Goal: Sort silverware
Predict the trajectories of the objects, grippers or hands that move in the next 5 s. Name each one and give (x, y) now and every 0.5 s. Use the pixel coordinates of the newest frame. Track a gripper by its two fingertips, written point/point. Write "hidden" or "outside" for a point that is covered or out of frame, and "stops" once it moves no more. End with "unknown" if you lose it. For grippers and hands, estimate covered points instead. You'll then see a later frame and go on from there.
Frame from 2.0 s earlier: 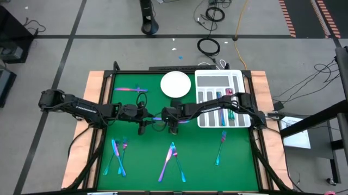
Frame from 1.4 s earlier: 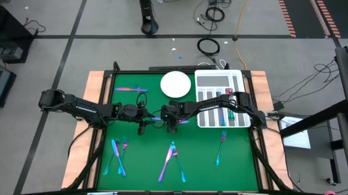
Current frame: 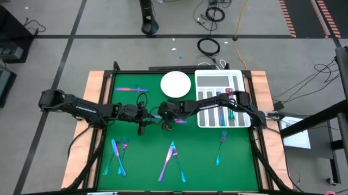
iridescent table knife: (169, 119) (169, 121) (168, 121) (168, 120) (167, 119) (165, 118) (163, 115) (162, 115) (162, 114) (164, 110) (165, 107)
robot's left gripper: (155, 118)/(155, 122) (155, 118)/(155, 123) (155, 118)/(155, 123) (155, 118)/(155, 123) (155, 118)/(155, 123) (155, 118)/(155, 123) (155, 118)/(155, 123) (154, 118)/(154, 123) (154, 117)/(154, 122) (154, 115)/(154, 119) (149, 104)/(150, 108)
robot's right gripper: (162, 116)/(162, 116) (165, 120)/(166, 116) (164, 120)/(165, 115) (164, 121)/(165, 117) (165, 121)/(165, 120) (161, 120)/(161, 120) (161, 109)/(161, 109) (163, 119)/(163, 119) (166, 119)/(166, 119) (169, 112)/(169, 112) (166, 107)/(166, 107)

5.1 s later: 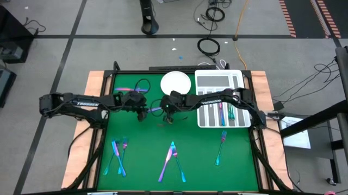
robot's left gripper: (147, 105)/(149, 109) (146, 107)/(146, 108) (146, 111)/(146, 111) (148, 112)/(148, 112) (148, 112)/(148, 112) (147, 112)/(147, 112) (148, 113)/(148, 113) (146, 115)/(146, 115) (146, 115)/(146, 115) (148, 112)/(148, 112) (149, 112)/(149, 112)

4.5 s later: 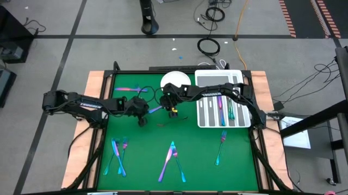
iridescent table knife: (164, 106) (164, 106) (164, 106) (164, 106) (164, 106) (164, 106) (163, 108) (163, 113) (164, 116) (176, 116) (187, 117)
robot's left gripper: (148, 112)/(148, 112) (149, 112)/(149, 112) (149, 113)/(149, 113) (147, 114)/(147, 114) (147, 114)/(147, 114) (147, 114)/(147, 114) (147, 111)/(147, 112) (147, 102)/(148, 105) (144, 103)/(145, 105) (145, 102)/(146, 105) (151, 101)/(152, 104)
robot's right gripper: (163, 108)/(162, 104) (161, 107)/(161, 104) (161, 109)/(161, 105) (163, 108)/(162, 104) (162, 107)/(161, 104) (164, 109)/(164, 107) (164, 109)/(164, 109) (163, 112)/(163, 112) (163, 116)/(162, 116) (183, 116)/(183, 116) (191, 121)/(190, 120)

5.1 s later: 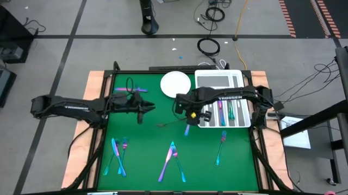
iridescent table knife: (190, 117) (188, 115) (185, 113) (184, 110) (183, 108) (182, 102) (184, 98) (187, 96) (191, 96) (191, 96) (198, 92)
robot's left gripper: (154, 104)/(155, 107) (169, 109)/(170, 111) (179, 115)/(180, 117) (180, 117)/(180, 119) (179, 118)/(179, 119) (179, 112)/(179, 112) (182, 105)/(182, 106) (188, 104)/(188, 104) (191, 103)/(191, 104) (191, 102)/(191, 102) (191, 99)/(191, 103)
robot's right gripper: (191, 119)/(190, 119) (189, 116)/(189, 116) (183, 116)/(183, 116) (182, 113)/(181, 113) (181, 112)/(180, 112) (184, 114)/(180, 110) (198, 113)/(197, 108) (193, 104)/(193, 98) (185, 103)/(186, 96) (186, 102)/(187, 97) (188, 97)/(188, 97)

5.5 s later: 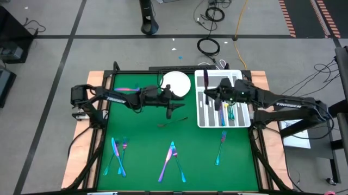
iridescent table knife: (206, 87) (215, 96) (221, 103) (220, 106) stops
robot's left gripper: (184, 99)/(185, 104) (180, 100)/(181, 105) (181, 99)/(181, 104) (181, 98)/(181, 103) (181, 99)/(181, 104) (169, 116)/(167, 122) (153, 133)/(153, 138) (151, 137)/(151, 142) (153, 148)/(154, 153) (158, 157)/(160, 161) (166, 160)/(168, 164)
robot's right gripper: (204, 92)/(204, 92) (221, 104)/(221, 104) (222, 111)/(222, 111) (221, 113)/(221, 113) (218, 110)/(220, 110) (202, 107)/(203, 105) (189, 128)/(189, 125) (182, 132)/(182, 129) (182, 135)/(182, 131) (185, 146)/(185, 142) (187, 150)/(186, 147)

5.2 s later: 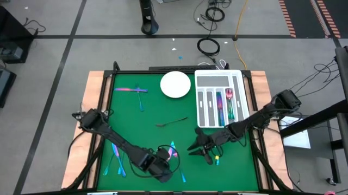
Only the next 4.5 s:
iridescent table knife: (166, 161) (166, 161) (166, 161) (166, 161) (163, 156) (160, 151) (161, 151) stops
robot's left gripper: (164, 164)/(167, 166) (164, 162)/(166, 165) (164, 161)/(167, 164) (164, 162)/(167, 165) (157, 154)/(159, 157) (156, 149)/(158, 152) (160, 151)/(160, 151) (161, 150)/(161, 150) (160, 147)/(163, 151) (159, 148)/(162, 152)

